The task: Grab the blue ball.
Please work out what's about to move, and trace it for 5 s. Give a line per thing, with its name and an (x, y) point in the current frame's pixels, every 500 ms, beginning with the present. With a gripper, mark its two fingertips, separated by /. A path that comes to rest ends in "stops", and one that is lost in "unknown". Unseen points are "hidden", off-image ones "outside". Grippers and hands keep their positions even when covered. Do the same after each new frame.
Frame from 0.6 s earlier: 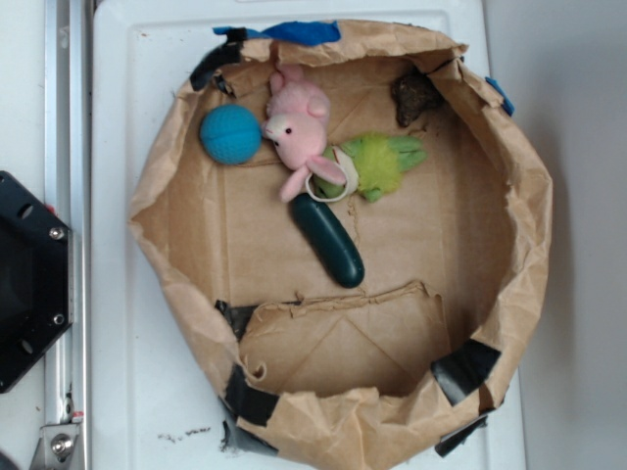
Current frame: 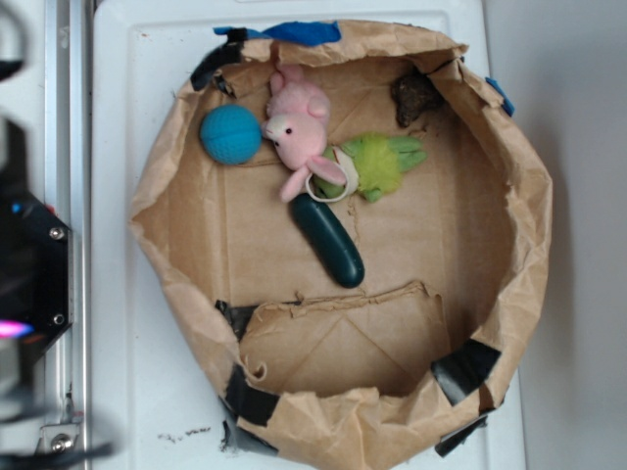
pink plush bunny: (300, 129) (300, 129) (300, 129) (300, 129) (300, 129) (300, 129) (300, 129) (300, 129) (297, 133) (295, 137) (293, 143)
robot's right gripper: (43, 185)/(43, 346) (256, 157)/(239, 285) (264, 162)/(227, 251) (276, 118)/(245, 209) (284, 104)/(259, 191) (285, 107)/(259, 194) (269, 113)/(250, 196) (264, 108)/(247, 189) (260, 102)/(244, 183) (266, 113)/(254, 175) (263, 125)/(254, 174)

